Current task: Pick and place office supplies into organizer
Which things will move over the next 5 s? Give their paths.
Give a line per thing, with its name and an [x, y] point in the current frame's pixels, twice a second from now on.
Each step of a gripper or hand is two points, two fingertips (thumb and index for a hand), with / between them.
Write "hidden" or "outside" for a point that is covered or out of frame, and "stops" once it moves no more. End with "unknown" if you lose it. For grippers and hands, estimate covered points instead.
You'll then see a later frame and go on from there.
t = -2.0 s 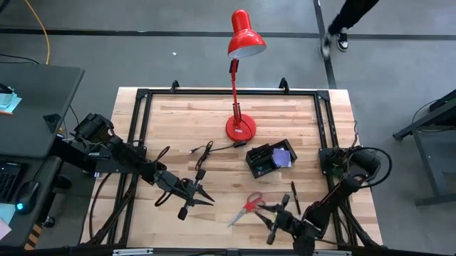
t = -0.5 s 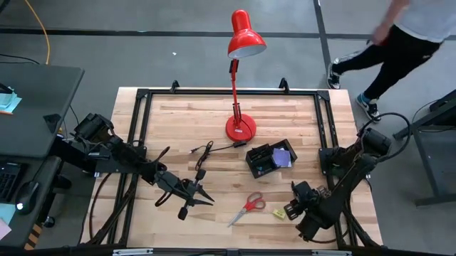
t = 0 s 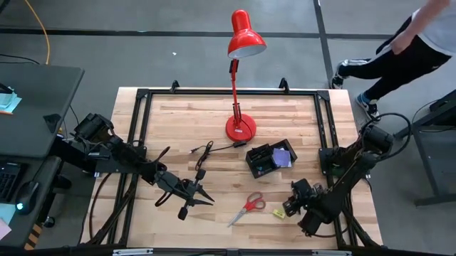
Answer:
black pen: [296, 198] [296, 198] [295, 198] [294, 199] [289, 201] [283, 203] [279, 202] [276, 200] [263, 202] [253, 203] [245, 202]
passer-by's hand: [391, 47]/[395, 54] [397, 55]/[400, 60] [389, 74]/[393, 80] [394, 116]/[398, 123] outside outside outside outside outside outside outside
robot's left gripper: [214, 202]/[213, 205] [214, 202]/[213, 205] [214, 202]/[213, 205] [214, 202]/[213, 205] [214, 202]/[213, 205] [214, 202]/[213, 205] [214, 203]/[213, 205] [215, 202]/[214, 204] [217, 199]/[216, 202] [218, 197]/[218, 200] [222, 196]/[218, 209]
robot's right gripper: [288, 197]/[296, 193] [288, 193]/[294, 189] [289, 199]/[296, 196] [288, 206]/[294, 202] [285, 207]/[291, 202] [279, 207]/[283, 202] [280, 204]/[280, 203] [278, 201]/[278, 200] [266, 202]/[267, 201] [251, 207]/[251, 207] [244, 203]/[244, 203]

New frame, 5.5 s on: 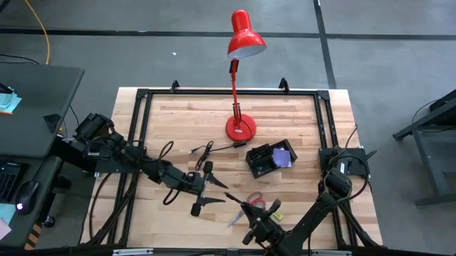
black pen: [238, 201] [237, 199] [236, 198] [236, 191] [240, 173] [243, 162] [247, 156] [251, 150] [256, 151] stops
robot's left gripper: [228, 189]/[226, 201] [229, 191]/[225, 202] [228, 195]/[226, 200] [228, 195]/[228, 196] [231, 183]/[231, 184] [242, 149]/[242, 151] [247, 142]/[247, 143] [252, 143]/[252, 147] [254, 137]/[254, 147] [241, 175]/[238, 181] [218, 195]/[214, 201]
robot's right gripper: [242, 204]/[242, 203] [239, 199]/[239, 199] [237, 199]/[238, 198] [238, 201]/[239, 199] [248, 223]/[253, 216] [254, 224]/[258, 217] [256, 227]/[260, 220] [256, 227]/[260, 220] [253, 224]/[257, 217] [257, 232]/[261, 225] [253, 226]/[257, 219]

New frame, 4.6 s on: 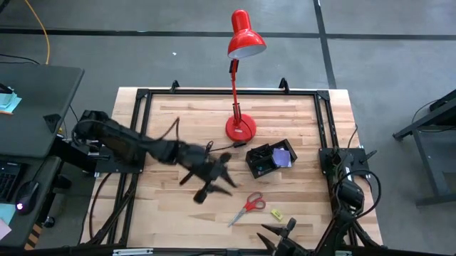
robot's left gripper: [237, 185]/[234, 191] [214, 195]/[211, 201] [211, 199]/[207, 205] [208, 201]/[204, 206] [209, 201]/[204, 206] [209, 201]/[204, 206] [209, 201]/[205, 206] [210, 199]/[206, 205] [212, 196]/[208, 202] stops
robot's right gripper: [257, 232]/[261, 225] [252, 220]/[256, 213] [250, 208]/[254, 202] [256, 213]/[261, 207] [243, 220]/[246, 213] [232, 227]/[233, 220] [226, 236]/[227, 231] [258, 205]/[259, 201] [263, 203]/[263, 199] [261, 200]/[260, 197] [256, 199]/[254, 193]

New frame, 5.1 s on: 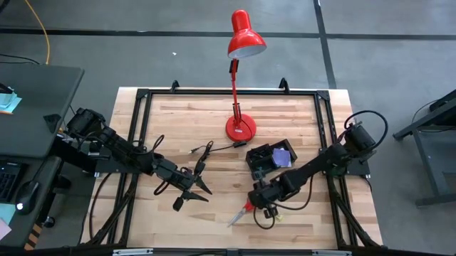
red-handled scissors: [249, 206] [249, 206] [249, 206] [248, 206] [247, 203] [248, 201] [246, 196] [244, 191] [238, 186] [234, 183] [232, 181]
robot's left gripper: [212, 195]/[209, 201] [212, 195]/[209, 201] [212, 195]/[209, 201] [212, 195]/[209, 201] [212, 195]/[209, 201] [212, 194]/[209, 200] [215, 182]/[214, 187] [213, 189]/[213, 193] [216, 189]/[216, 193] stops
robot's right gripper: [254, 199]/[253, 193] [257, 203]/[256, 197] [259, 203]/[258, 197] [259, 200]/[259, 199] [256, 197]/[256, 196] [258, 196]/[258, 196] [260, 191]/[260, 191] [253, 183]/[253, 183] [248, 176]/[248, 176] [244, 174]/[244, 174] [242, 171]/[242, 171]

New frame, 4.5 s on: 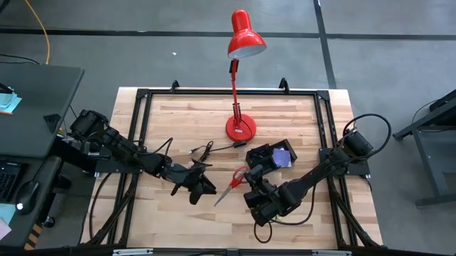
red-handled scissors: [234, 183] [232, 181] [229, 178] [227, 176] [227, 178] [229, 180] [229, 178] [224, 190] [222, 194] [223, 197] [224, 205]
robot's left gripper: [216, 189]/[217, 193] [216, 190]/[217, 193] [216, 190]/[216, 193] [215, 191]/[216, 195] [214, 193]/[214, 193] [215, 191]/[215, 191] [218, 184]/[218, 184] [213, 195]/[213, 195] [212, 194]/[212, 194] [212, 194]/[212, 194] [212, 199]/[211, 201]
robot's right gripper: [244, 174]/[244, 174] [242, 171]/[242, 171] [240, 169]/[240, 169] [237, 168]/[237, 168] [237, 169]/[236, 168] [243, 182]/[242, 178] [246, 198]/[247, 193] [254, 196]/[258, 190] [240, 196]/[245, 187] [231, 198]/[234, 190] [232, 202]/[232, 201]

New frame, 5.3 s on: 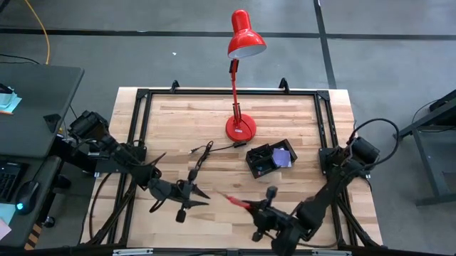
red-handled scissors: [237, 202] [264, 196] [261, 215] [271, 189] [282, 162] [289, 141] [282, 142] [276, 143] [270, 144] [268, 146] [266, 148]
robot's left gripper: [211, 199]/[210, 203] [209, 206]/[207, 210] [209, 204]/[207, 209] [207, 208]/[205, 212] [200, 192]/[199, 196] [206, 182]/[205, 186] stops
robot's right gripper: [240, 202]/[241, 201] [264, 196]/[265, 195] [264, 215]/[264, 215] [271, 199]/[271, 198] [290, 163]/[290, 162] [294, 145]/[294, 145] [274, 143]/[274, 142] [274, 140]/[275, 139] [276, 144]/[276, 144] [278, 147]/[279, 146] [271, 149]/[272, 148]

